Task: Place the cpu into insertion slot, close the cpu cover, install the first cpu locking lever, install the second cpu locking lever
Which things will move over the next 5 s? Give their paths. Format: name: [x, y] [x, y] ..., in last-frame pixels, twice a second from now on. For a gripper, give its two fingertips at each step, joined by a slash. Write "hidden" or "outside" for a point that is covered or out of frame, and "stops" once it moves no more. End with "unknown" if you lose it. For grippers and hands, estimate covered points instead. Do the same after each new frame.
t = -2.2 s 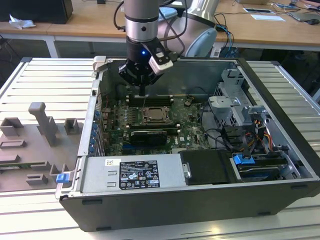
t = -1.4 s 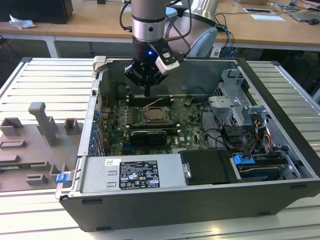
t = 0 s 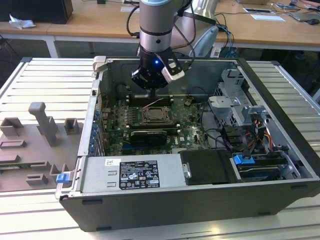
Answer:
gripper: [152, 98]/[152, 98] [152, 98]/[152, 98] [153, 98]/[153, 98] [153, 99]/[153, 99] [154, 99]/[154, 99] [155, 99]/[155, 99] [156, 99]/[156, 99] [157, 100]/[157, 100] [158, 101]/[157, 101] [158, 103]/[158, 103] [159, 104]/[159, 104]

